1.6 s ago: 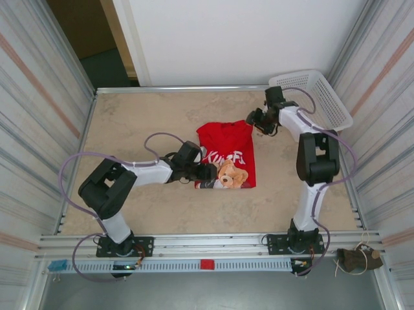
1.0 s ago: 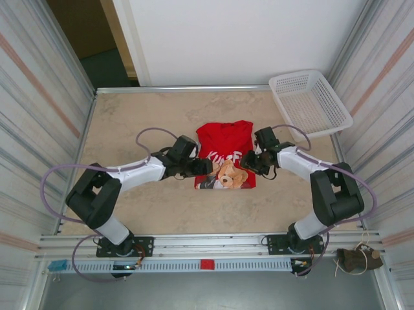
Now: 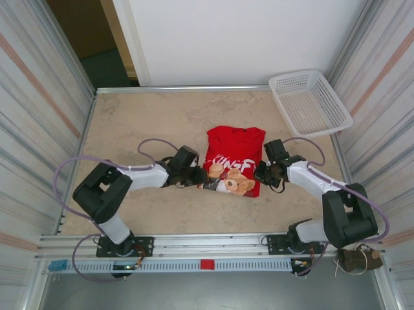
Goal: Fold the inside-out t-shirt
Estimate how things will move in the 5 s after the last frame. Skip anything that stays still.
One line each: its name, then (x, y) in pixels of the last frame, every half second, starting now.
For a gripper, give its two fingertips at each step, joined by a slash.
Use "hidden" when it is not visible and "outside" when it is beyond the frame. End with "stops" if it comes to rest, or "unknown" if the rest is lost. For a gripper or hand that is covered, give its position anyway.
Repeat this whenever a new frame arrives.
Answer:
red t-shirt: (234, 161) (233, 163) (231, 165) (226, 169) stops
robot's left gripper: (202, 179)/(206, 178) (215, 162)/(222, 161) (202, 176)/(211, 174) (196, 121)/(205, 120) (205, 137)/(214, 140) (211, 139)/(212, 139) (210, 127)/(210, 127) (200, 127)/(211, 128) (203, 153)/(216, 155) (211, 177)/(224, 181) (208, 184)/(220, 187)
robot's right gripper: (257, 178)/(257, 178) (249, 166)/(251, 167) (255, 179)/(257, 180) (258, 141)/(264, 145) (246, 160)/(253, 164) (239, 170)/(246, 174) (241, 173)/(247, 177) (243, 164)/(250, 168) (256, 134)/(262, 138) (248, 143)/(255, 148) (251, 146)/(251, 146)

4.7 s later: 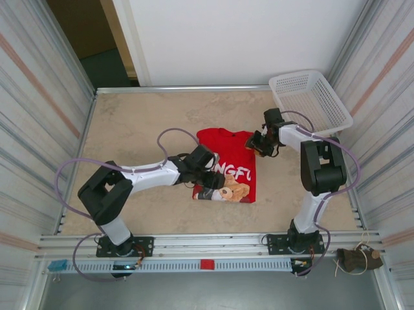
red t-shirt: (226, 166) (226, 166) (227, 165) (228, 165) (227, 170) (226, 174) (226, 174) (226, 174) (226, 173) (226, 165) (222, 134)
robot's left gripper: (209, 180)/(222, 184) (211, 183)/(223, 187) (211, 183)/(224, 187) (211, 182)/(224, 183) (203, 200)/(217, 201) (183, 142)/(197, 138) (192, 146)/(205, 142) (199, 149)/(212, 146) (208, 148)/(214, 145) (212, 148)/(212, 148) (205, 103)/(205, 103)
robot's right gripper: (247, 147)/(253, 151) (254, 138)/(254, 138) (261, 145)/(269, 150) (241, 179)/(245, 181) (246, 187)/(251, 190) (253, 134)/(266, 143) (248, 136)/(260, 145) (233, 143)/(244, 149) (233, 142)/(241, 147) (237, 144)/(237, 144) (235, 102)/(235, 102)

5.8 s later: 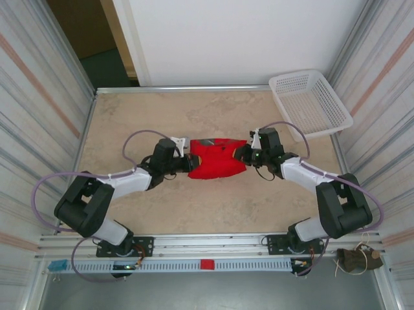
red t-shirt: (217, 158) (219, 150) (217, 149) (216, 149) (217, 150) (216, 152) (216, 152) (216, 152) (217, 152) (218, 152) (181, 142)
robot's left gripper: (200, 159)/(200, 159) (202, 140)/(202, 140) (199, 143)/(199, 143) (183, 129)/(198, 128) (204, 158)/(215, 154) (205, 138)/(216, 135) (199, 140)/(209, 136) (186, 137)/(200, 133) (185, 157)/(199, 151) (204, 154)/(208, 153) (158, 129)/(159, 128)
robot's right gripper: (234, 154)/(234, 154) (237, 137)/(238, 137) (233, 135)/(238, 138) (241, 126)/(244, 127) (233, 148)/(233, 148) (233, 132)/(233, 132) (228, 142)/(228, 142) (229, 134)/(229, 134) (235, 152)/(235, 152) (235, 152)/(235, 152) (239, 137)/(248, 142)

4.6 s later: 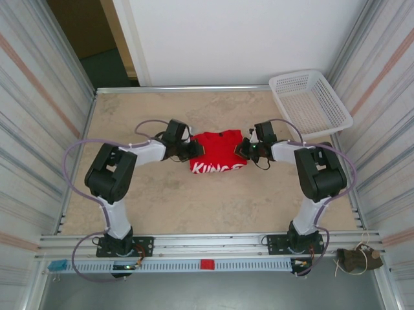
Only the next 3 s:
red t-shirt: (218, 152) (172, 139) (148, 135) stops
robot's left gripper: (203, 153)/(203, 153) (149, 130)/(150, 130) (124, 132)/(138, 135) (97, 116)/(120, 117) (120, 128)/(145, 127) (125, 154)/(148, 154) (128, 147)/(150, 148)
robot's right gripper: (235, 151)/(235, 151) (241, 141)/(252, 146) (244, 154)/(257, 160) (245, 149)/(262, 157) (275, 136)/(298, 144) (281, 152)/(304, 155) (279, 144)/(300, 147)

